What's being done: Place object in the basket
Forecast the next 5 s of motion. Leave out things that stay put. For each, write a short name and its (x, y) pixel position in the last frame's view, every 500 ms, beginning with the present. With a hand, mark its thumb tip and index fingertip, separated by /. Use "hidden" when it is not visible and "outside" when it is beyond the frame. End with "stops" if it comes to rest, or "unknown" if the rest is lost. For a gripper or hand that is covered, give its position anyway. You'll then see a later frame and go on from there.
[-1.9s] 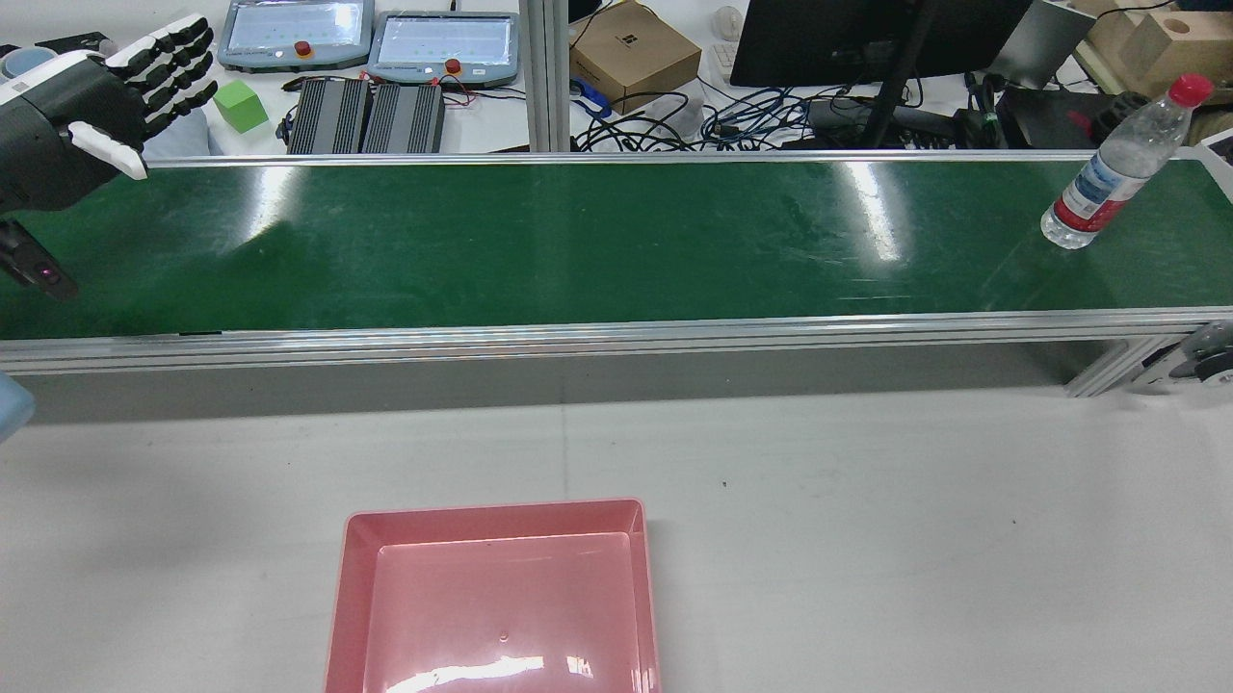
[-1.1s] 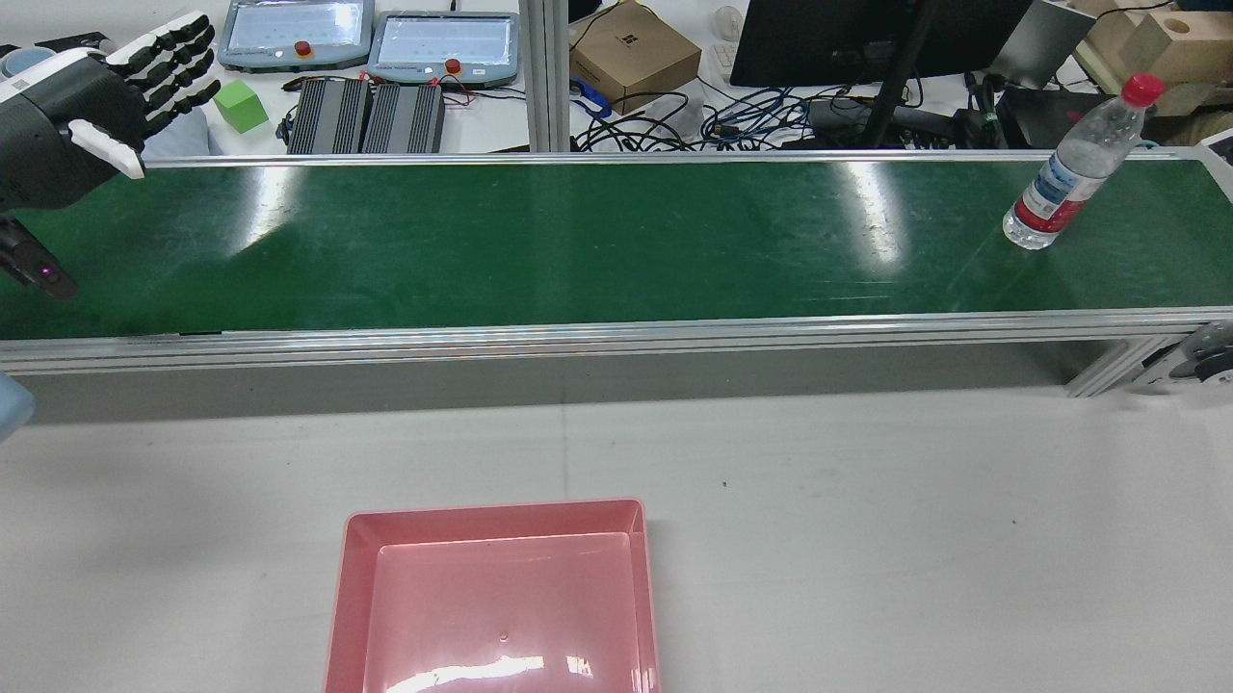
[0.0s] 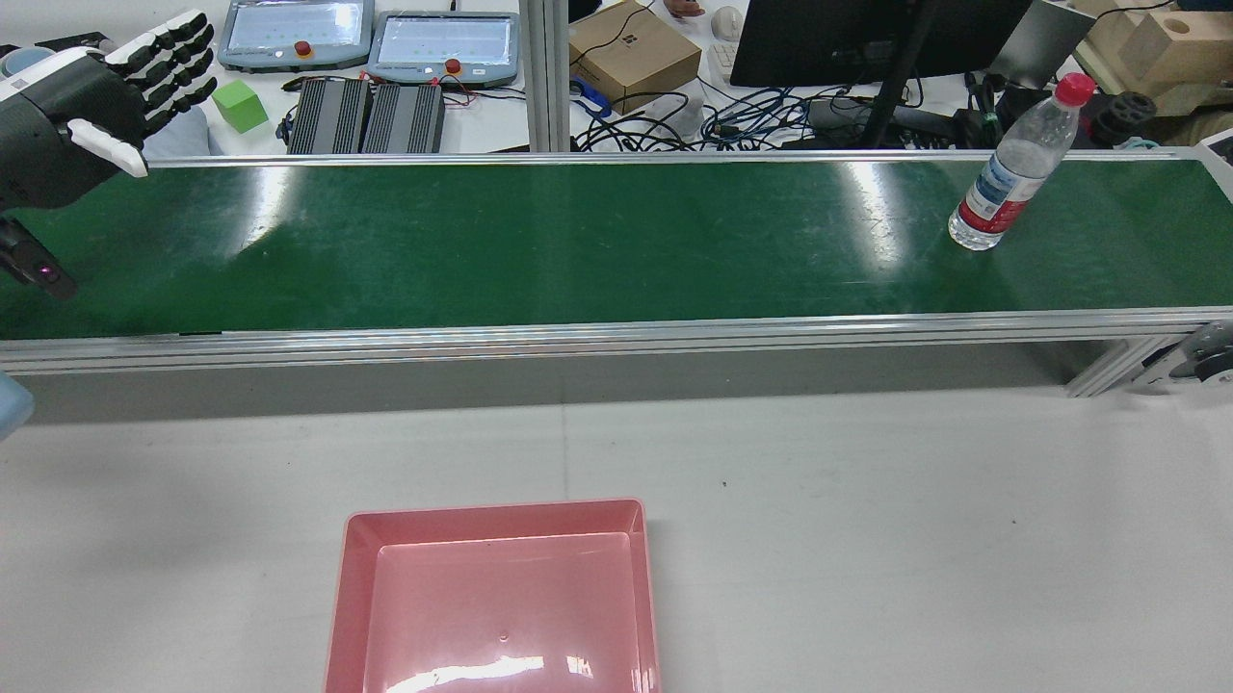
clear water bottle with red cap: (1017, 167) (990, 167) (963, 167) (937, 167) (908, 167) (878, 167) (849, 167) (821, 167) (793, 167) (762, 167) (733, 167)

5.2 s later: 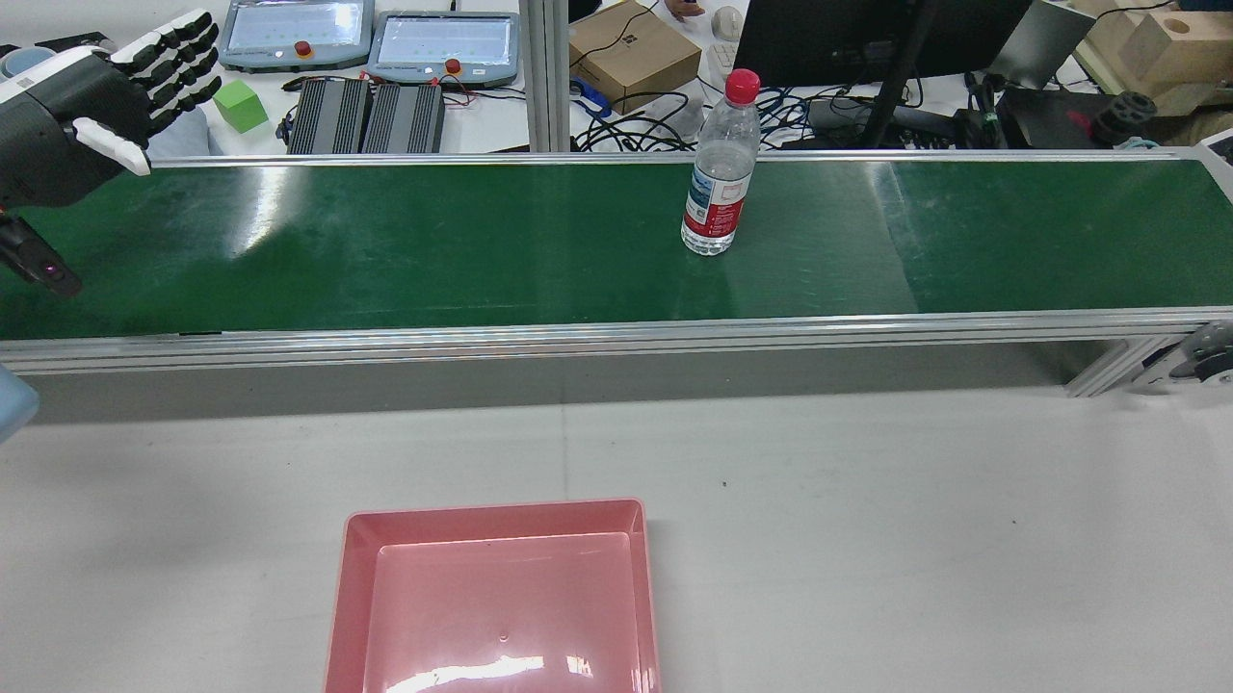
clear water bottle with red cap: (721, 167) (691, 167) (662, 167) (632, 167) (601, 167) (571, 167) (540, 167) (511, 168) (480, 169) (449, 168) (417, 169)
black and white robot hand: (146, 171)/(206, 13) (146, 171)/(204, 12) (145, 171)/(204, 12) (153, 173)/(213, 14) (170, 176)/(229, 19) (188, 180)/(246, 24) (231, 205)/(284, 46) (265, 220)/(304, 50) (287, 228)/(322, 56) (290, 224)/(326, 51) (301, 221)/(338, 49)

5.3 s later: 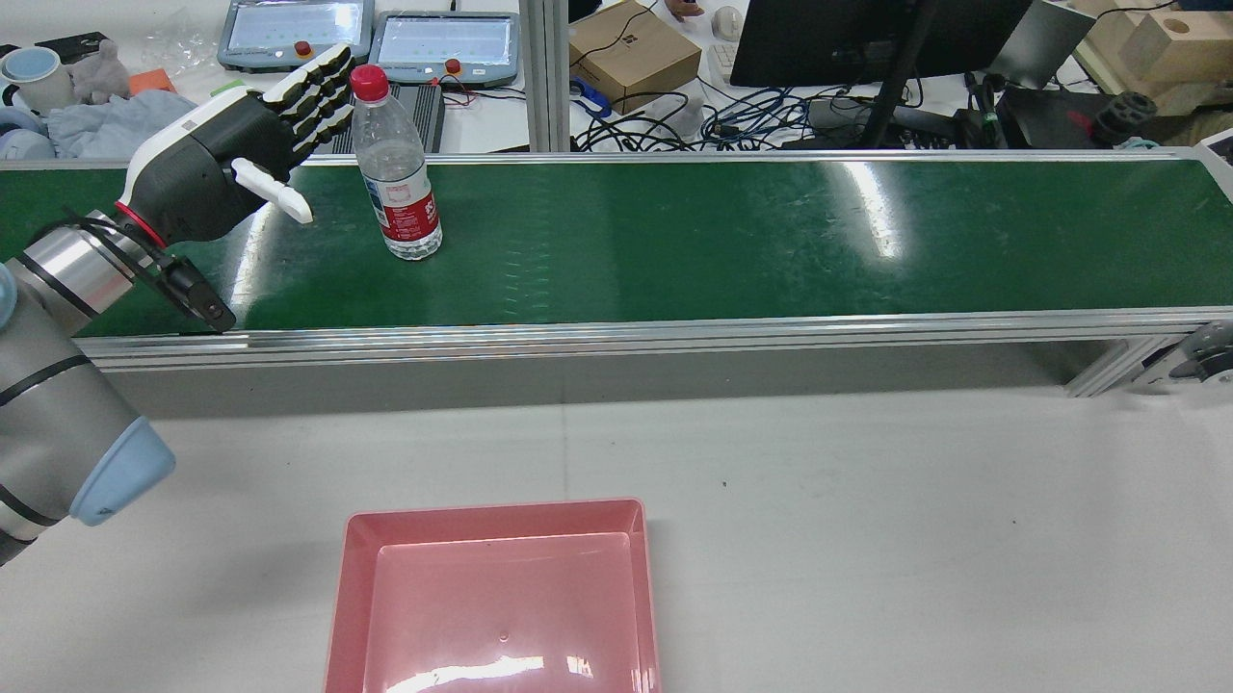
clear water bottle with red cap: (395, 169) (373, 169) (352, 168) (330, 157) (340, 191) (379, 272) (418, 354) (394, 418) (378, 424) (389, 439) (442, 602)
black and white robot hand: (308, 219)/(347, 48) (340, 208)/(373, 75) (372, 196)/(400, 102) (363, 188)/(388, 118) (358, 232)/(389, 163) (389, 322)/(433, 245) (421, 412)/(477, 328) (422, 522)/(454, 377) (388, 530)/(446, 373) (336, 441)/(493, 306) (325, 437)/(496, 303)

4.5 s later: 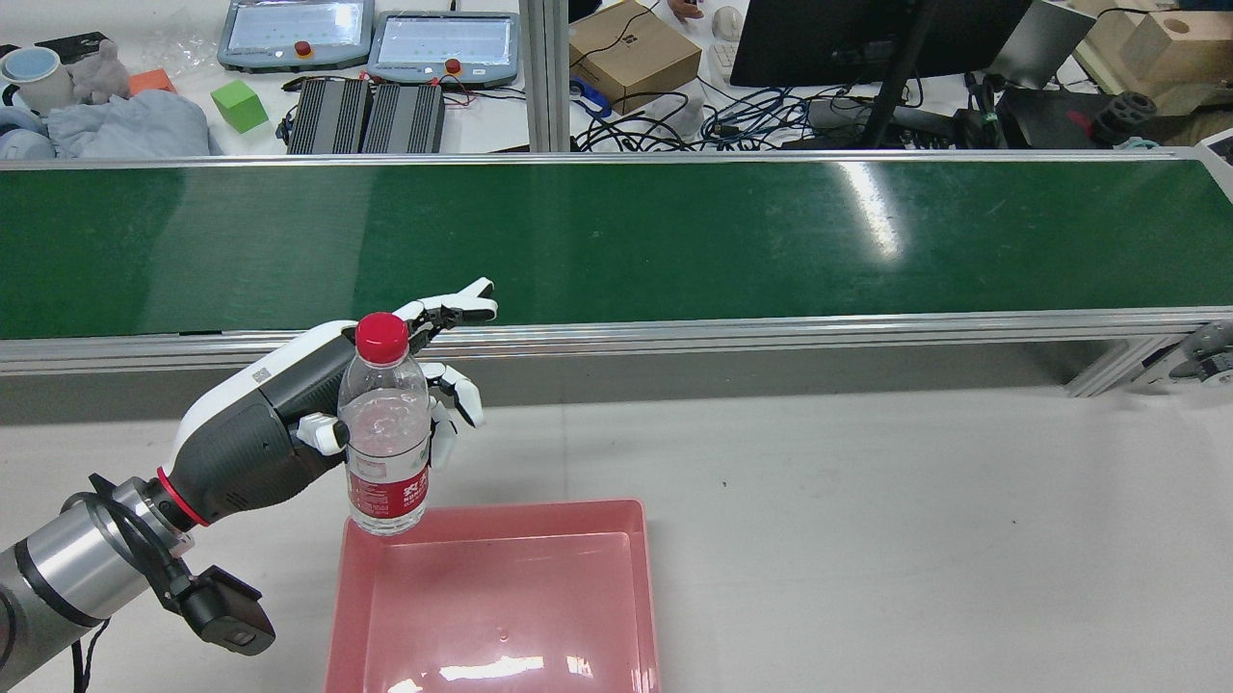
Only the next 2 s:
clear water bottle with red cap: (385, 429) (438, 592) (452, 669) (385, 662) (365, 659)
black and white robot hand: (337, 441)/(493, 306) (326, 437)/(496, 303) (312, 435)/(493, 297) (277, 445)/(469, 300) (266, 450)/(447, 281)

